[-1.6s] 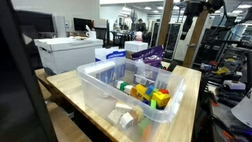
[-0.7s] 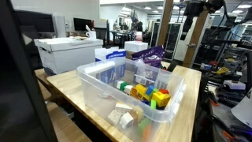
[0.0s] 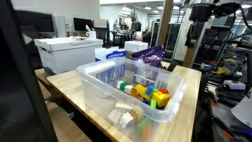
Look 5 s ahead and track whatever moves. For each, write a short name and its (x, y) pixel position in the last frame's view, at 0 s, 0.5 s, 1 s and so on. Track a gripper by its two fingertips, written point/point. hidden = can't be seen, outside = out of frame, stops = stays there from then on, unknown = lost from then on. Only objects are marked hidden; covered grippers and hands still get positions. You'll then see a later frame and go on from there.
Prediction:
black robot gripper: (190, 48)/(186, 45) (188, 48)/(183, 44) (185, 47)/(181, 43) (182, 47)/(179, 40) (178, 46)/(176, 37) (181, 57)/(179, 45) (182, 59)/(178, 48) (182, 60)/(178, 48) (182, 59)/(178, 48) (181, 59)/(178, 48) (174, 58)/(174, 47)

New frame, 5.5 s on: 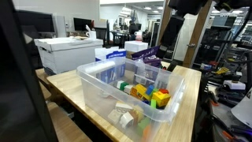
clear plastic bin: (131, 94) (131, 94) (131, 94) (131, 94) (131, 94) (131, 94) (131, 94) (131, 93) (131, 91) (131, 89) (132, 86)
pile of colourful toy blocks: (139, 105) (139, 105) (139, 105) (139, 105) (139, 105) (139, 105) (139, 105) (139, 104) (138, 103) (138, 100) (137, 97)
black robot gripper: (159, 58)/(163, 49) (149, 69)/(154, 57) (138, 80)/(146, 66) (131, 92)/(141, 74) (124, 104)/(136, 84) (121, 112)/(133, 90) (123, 110)/(131, 97) (125, 106)/(129, 99) (126, 99)/(129, 95) (129, 91)/(132, 87) (132, 82)/(135, 80)

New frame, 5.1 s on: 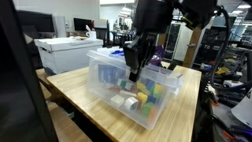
clear plastic bin: (132, 86) (130, 85) (127, 86) (126, 84) (125, 83) (125, 81) (127, 78) (129, 76) (130, 74) (132, 71) (132, 70)
pile of colourful toy blocks: (137, 97) (134, 98) (132, 99) (129, 100) (127, 101) (126, 100) (126, 99) (127, 98) (128, 98) stops
black robot gripper: (133, 81)/(135, 79) (131, 78)/(134, 76) (128, 78)/(132, 76) (127, 74)/(130, 73) (125, 70)/(128, 70) (125, 66)/(128, 66) (128, 61)/(131, 62) (130, 58)/(133, 59) (131, 55)/(134, 57) (133, 52)/(135, 54) (133, 50)/(136, 52)

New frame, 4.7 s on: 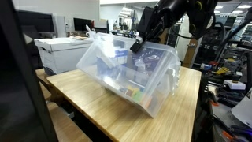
clear plastic bin: (132, 70) (131, 70) (130, 70) (130, 70) (131, 70) (131, 70) (132, 71) (133, 71) (134, 72) (135, 73) (136, 74)
black robot gripper: (133, 51)/(135, 53) (133, 50)/(136, 52) (134, 49)/(137, 51) (135, 49)/(137, 51) (136, 48)/(138, 50) (137, 47)/(139, 50) (139, 47)/(141, 49) (141, 46)/(143, 48) (143, 45)/(145, 48) (145, 46)/(147, 48) (147, 46)/(149, 48)

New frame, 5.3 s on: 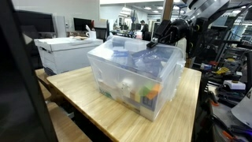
clear plastic bin: (137, 75) (136, 78) (135, 79) (135, 79) (135, 79) (135, 79) (135, 79) stops
black robot gripper: (148, 46)/(150, 48) (148, 49)/(150, 51) (148, 50)/(149, 52) (148, 49)/(151, 54) (149, 45)/(154, 58) (151, 42)/(157, 56) (152, 39)/(160, 54) (152, 36)/(161, 51) (155, 34)/(162, 46) (160, 33)/(166, 41) (164, 32)/(171, 36)

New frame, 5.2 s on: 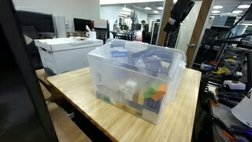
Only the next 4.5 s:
black robot gripper: (166, 32)/(172, 34) (167, 33)/(171, 34) (167, 35)/(170, 35) (164, 38)/(167, 37) (160, 44)/(164, 42) (157, 48)/(161, 45) (158, 47)/(160, 46) (158, 47)/(160, 46) (157, 48)/(161, 45) (155, 48)/(161, 43)

